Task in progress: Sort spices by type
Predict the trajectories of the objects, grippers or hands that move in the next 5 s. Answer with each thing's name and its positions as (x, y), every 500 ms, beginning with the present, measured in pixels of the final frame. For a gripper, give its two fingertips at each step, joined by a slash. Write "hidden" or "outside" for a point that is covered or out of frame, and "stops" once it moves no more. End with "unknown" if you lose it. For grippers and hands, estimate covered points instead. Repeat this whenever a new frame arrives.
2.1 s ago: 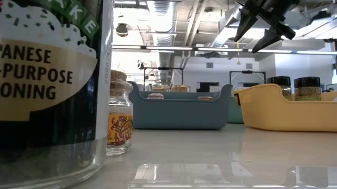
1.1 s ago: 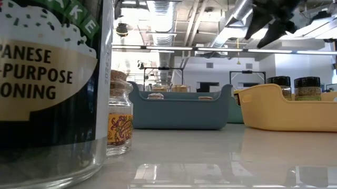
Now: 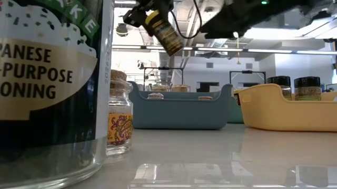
yellow-lidded spice jar: (164, 33) (168, 28) (168, 25) (170, 30) (173, 35) (182, 46) (187, 42) (175, 23) (157, 0) stops
robot's left gripper: (154, 30)/(167, 18) (159, 26)/(171, 13) (159, 24)/(172, 10) (162, 26)/(175, 12) (162, 32)/(177, 16) (142, 32)/(146, 19) (121, 23)/(125, 9) (135, 20)/outside outside outside outside
robot's right gripper: (200, 31)/(205, 37) (171, 43)/(179, 43) (171, 52)/(177, 50) (171, 51)/(177, 50) (175, 58)/(181, 56) (187, 70)/(194, 68) (191, 69)/(200, 70) (163, 5)/(169, 20) outside/(146, 4) stops

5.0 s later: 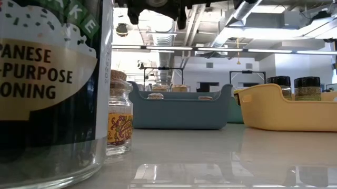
yellow-lidded spice jar: (157, 0) (157, 1) (158, 2) (159, 3) (159, 5) (158, 7) (157, 10) (157, 11) (158, 12) stops
robot's left gripper: outside outside outside outside outside (166, 1)/outside (163, 12)/outside (167, 18)/(168, 6) stops
robot's right gripper: outside/(146, 4) outside/(146, 8) outside/(148, 14) outside/(148, 15) outside/(149, 20) (157, 31)/(166, 56) (211, 36)/(214, 54) (206, 2)/(205, 20) (174, 3)/(175, 18) outside/(168, 12) outside/(164, 9)

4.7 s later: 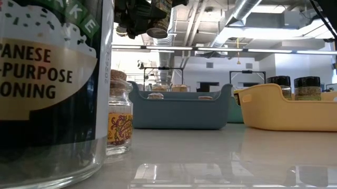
yellow-lidded spice jar: (160, 14) (161, 11) (161, 9) (163, 11) (165, 13) (172, 16) (200, 20) (226, 45) (244, 78) (246, 87) (248, 94)
robot's left gripper: (167, 20)/(169, 11) (168, 16)/(170, 6) (168, 15)/(170, 4) (168, 15)/(170, 4) (168, 16)/(170, 5) (163, 14)/outside (140, 8)/outside (137, 10)/outside (135, 15)/(142, 5) stops
robot's right gripper: outside/(164, 10) outside/(161, 7) outside/(161, 6) outside/(161, 5) outside/(161, 6) (168, 4)/(171, 15) (194, 10)/(197, 19) (223, 42)/(229, 48) (235, 72)/(244, 73) (238, 83)/(248, 84) (239, 88)/(249, 88)

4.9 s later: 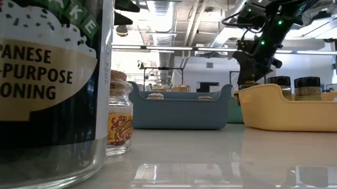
yellow-lidded spice jar: (247, 93) (249, 97) (250, 100) (251, 103) stops
robot's left gripper: (134, 17)/(141, 6) (134, 17)/(141, 6) (134, 17)/(141, 6) (134, 17)/(141, 6) (134, 17)/(141, 6) (134, 17)/(141, 6) (133, 19)/(141, 7) (118, 41)/(129, 33) (116, 34)/(126, 22) (111, 25)/(120, 7) (89, 32)/(105, 5)
robot's right gripper: (238, 84)/(248, 85) (241, 96)/(252, 96) (242, 96)/(253, 96) (244, 98)/(255, 97) (244, 98)/(256, 97) (237, 83)/(251, 86) (244, 48)/(258, 57) (253, 49)/(268, 58) (259, 49)/(275, 60) (273, 50)/(292, 62) (283, 52)/(299, 65)

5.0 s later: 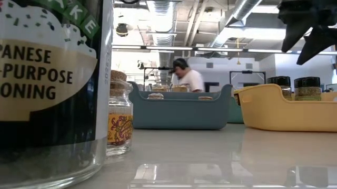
furikake seasoning jar: (34, 66) (34, 66) (32, 66) (30, 66) (30, 65) (33, 54) (39, 11) (129, 12) (150, 39) (153, 49) (153, 50)
robot's left gripper: (89, 32)/(105, 5) outside outside outside (47, 27)/outside (51, 33)/outside outside (125, 7)/outside (146, 38)/(157, 29) (148, 45)/(158, 39) (148, 46)/(157, 39)
robot's right gripper: (283, 52)/(299, 65) (305, 43)/(313, 60) (314, 39)/(320, 58) (316, 35)/(321, 56) (316, 35)/(321, 55) (316, 35)/(321, 55) (316, 35)/(321, 55) (315, 31)/(320, 53) (315, 31)/(320, 53) (305, 35)/(314, 55) (304, 35)/(314, 55)

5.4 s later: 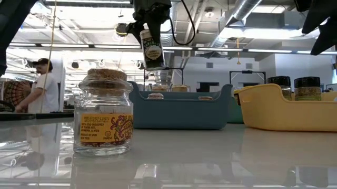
furikake seasoning jar: (153, 50) (153, 50) (151, 65) (159, 75) (166, 86) (167, 93) (168, 101) (170, 103) stops
tan-lidded seasoning jar: (180, 104) (180, 104) (180, 104) (185, 104) (190, 104) stops
robot's left gripper: (148, 46)/(157, 39) (148, 46)/(157, 39) (147, 60)/(157, 55) (156, 70)/(166, 66) (161, 79)/(172, 74) (160, 86)/(171, 83) (159, 91)/(172, 87) (159, 96)/(172, 93) (162, 96)/(176, 92) (169, 93)/(183, 88) (169, 93)/(183, 88)

